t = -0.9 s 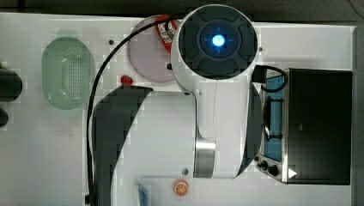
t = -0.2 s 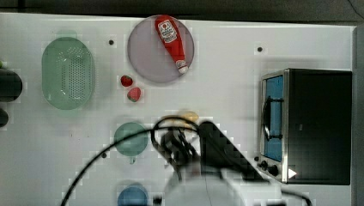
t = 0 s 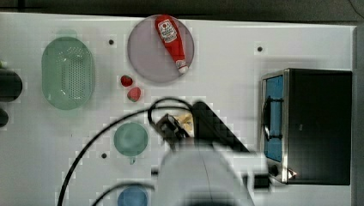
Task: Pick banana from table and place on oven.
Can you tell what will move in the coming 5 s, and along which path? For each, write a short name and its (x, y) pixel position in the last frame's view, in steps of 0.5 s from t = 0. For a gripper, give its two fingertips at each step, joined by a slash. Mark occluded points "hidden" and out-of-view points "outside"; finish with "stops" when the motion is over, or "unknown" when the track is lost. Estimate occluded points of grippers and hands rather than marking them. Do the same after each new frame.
yellow peeled banana: (183, 121) (183, 121) (183, 121) (183, 121) hidden hidden hidden hidden (262, 109) hidden hidden
gripper: (203, 157)/(174, 125) (199, 129)/(180, 108) (194, 139)/(178, 120) (193, 134)/(177, 116) (181, 129)/(172, 120) (180, 124)/(174, 118) (187, 119)/(179, 111) (219, 113)/(208, 99) (300, 126)/(293, 114) (328, 142)/(319, 132) (337, 139)/(315, 119)

